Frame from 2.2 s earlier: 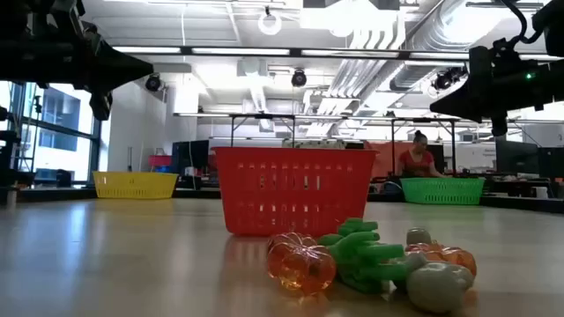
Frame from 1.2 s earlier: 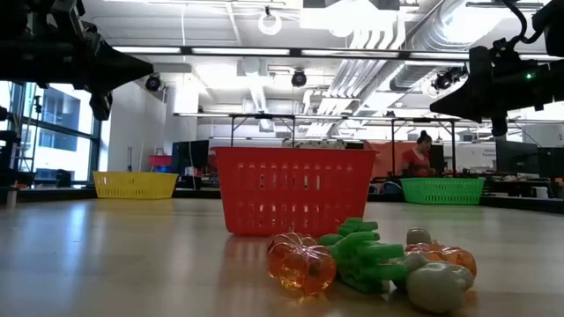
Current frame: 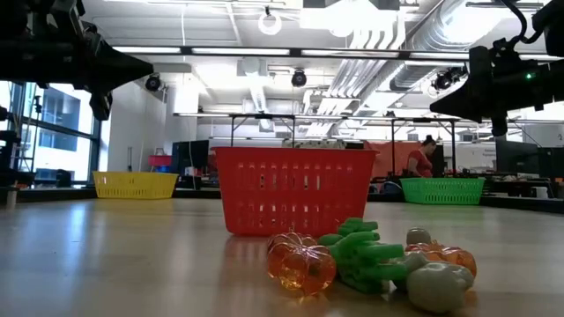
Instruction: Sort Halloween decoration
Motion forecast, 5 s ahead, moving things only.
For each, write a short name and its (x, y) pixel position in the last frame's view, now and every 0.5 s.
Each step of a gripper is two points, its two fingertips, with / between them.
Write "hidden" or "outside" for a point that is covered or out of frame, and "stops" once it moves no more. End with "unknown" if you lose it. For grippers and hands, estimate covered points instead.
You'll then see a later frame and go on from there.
robot's left gripper: (154, 71)/(154, 71) (154, 71)/(154, 71) (154, 71)/(154, 71) (154, 71)/(154, 71) (154, 71)/(154, 71) (154, 71)/(154, 71) (154, 71)/(154, 71) (154, 71)/(154, 71) (153, 52)/(153, 52) (138, 2)/(137, 2) (180, 18)/(180, 13)
robot's right gripper: (430, 109)/(430, 109) (430, 109)/(430, 109) (430, 109)/(430, 109) (430, 109)/(430, 109) (430, 109)/(430, 109) (427, 96)/(427, 96) (417, 24)/(417, 28) (352, 35)/(357, 44) (322, 35)/(331, 47) (321, 24)/(329, 37) (342, 20)/(347, 33)

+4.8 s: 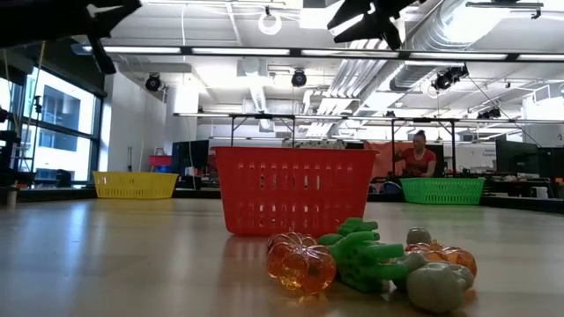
translucent orange pumpkin: (454, 266) (454, 266) (454, 266) (454, 266) (454, 266) (454, 266) (454, 266) (454, 266) (454, 266) (454, 265) (455, 252)
translucent orange pumpkin: (426, 260) (426, 260) (426, 260) (426, 260) (426, 260) (426, 260) (426, 260) (426, 260) (426, 260) (429, 260) (434, 247)
robot's left gripper: (148, 5)/(147, 4) (199, 21)/(202, 9) outside (176, 26)/(176, 7) stops
robot's right gripper: (328, 28)/(335, 40) outside/(365, 3) outside outside/(475, 9) (486, 80)/(450, 125) (541, 148)/(465, 174) outside/(465, 183) (562, 270)/(416, 230) (493, 291)/(398, 245) outside/(440, 284) outside/(452, 293)

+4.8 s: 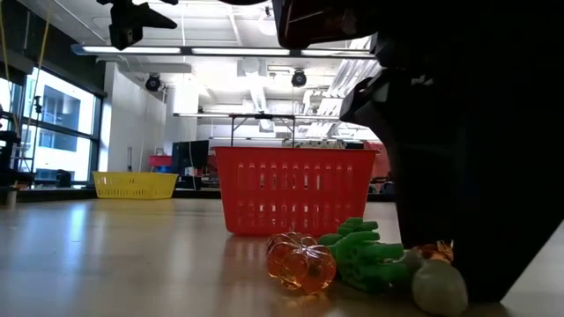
red plastic basket: (295, 190) (295, 190) (295, 190) (295, 190) (295, 190) (295, 190) (295, 190) (302, 190) (314, 191) stops
translucent orange pumpkin: (454, 264) (456, 233) (448, 90) (393, 29) (325, 54) hidden hidden hidden hidden hidden hidden
translucent orange pumpkin: (431, 260) (438, 227) (436, 91) (387, 32) (322, 55) hidden hidden hidden hidden hidden hidden
robot's left gripper: (175, 27)/(177, 7) (175, 27)/(177, 7) (175, 27)/(177, 7) (175, 27)/(177, 7) (176, 27)/(177, 7) (176, 27)/(177, 7) (175, 27)/(177, 7) (175, 27)/(177, 7) (175, 27)/(177, 7) (175, 27)/(177, 7) (189, 9)/outside
robot's right gripper: outside/(449, 291) (475, 273)/(438, 255) (479, 96)/(448, 105) (425, 36)/(417, 48) (295, 45)/(297, 56) (296, 132)/(291, 135) (315, 195)/(309, 194) (315, 209)/(309, 207) (325, 211)/(314, 207) (316, 111)/(308, 121) outside/(323, 11)

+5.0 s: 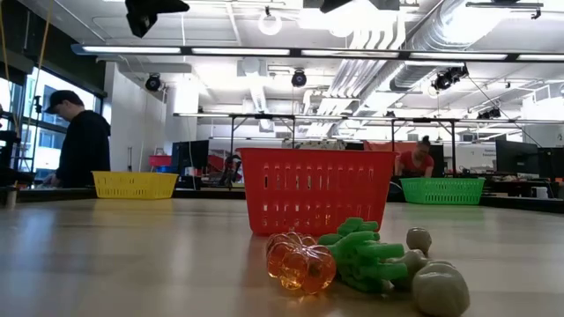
robot's left gripper: (189, 9)/outside (216, 28)/(220, 14) (227, 44)/(235, 33) (221, 51)/(227, 41) (219, 54)/(225, 44) (219, 54)/(225, 45) stops
robot's right gripper: outside/(323, 11) (320, 42)/(331, 45) (300, 101)/(314, 109) (280, 171)/(296, 176) (279, 193)/(296, 197) (276, 195)/(293, 199) (284, 197)/(296, 200) (294, 199)/(300, 200) (315, 196)/(321, 196) (327, 188)/(332, 188) (352, 169)/(356, 170)

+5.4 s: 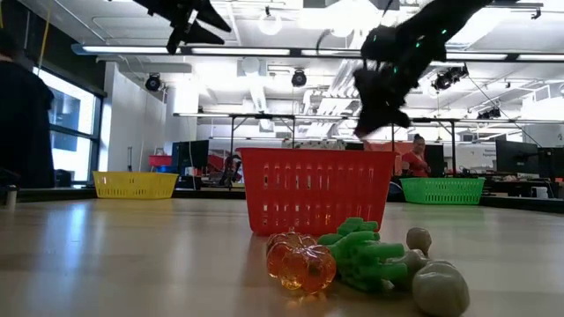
translucent orange pumpkin: (360, 133) (325, 67) (308, 32) (295, 6) hidden hidden hidden hidden hidden hidden hidden
robot's left gripper: (225, 42)/(231, 31) (239, 12)/outside outside outside outside outside outside outside outside (231, 21)/(234, 2) outside
robot's right gripper: (351, 129)/(355, 133) outside/(301, 1) outside (302, 38)/(298, 49) (334, 169)/(328, 173) (327, 210)/(322, 211) (336, 212)/(329, 212) (338, 188)/(320, 194) (353, 65)/(342, 79) outside/(340, 4) outside

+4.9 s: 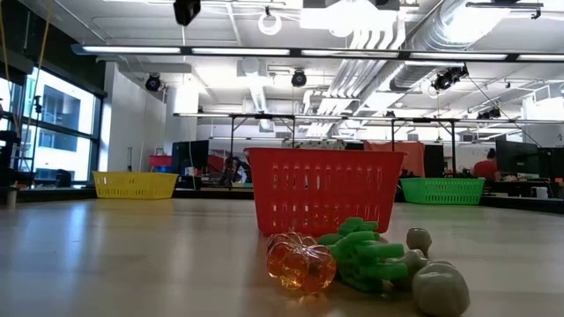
red plastic basket: (325, 191) (325, 191) (325, 191) (325, 191) (325, 191) (325, 191) (320, 191) (311, 191) stops
gray toy skull: (408, 269) (408, 269) (408, 269) (408, 269) (408, 269) (408, 269) (416, 270) (430, 271) stops
robot's left gripper: outside outside outside outside (299, 121)/(251, 114) (318, 166)/(276, 169) (316, 222)/(271, 231) (311, 240)/(269, 252) (307, 242)/(264, 254) (308, 256)/(272, 272) (298, 258)/(279, 266)

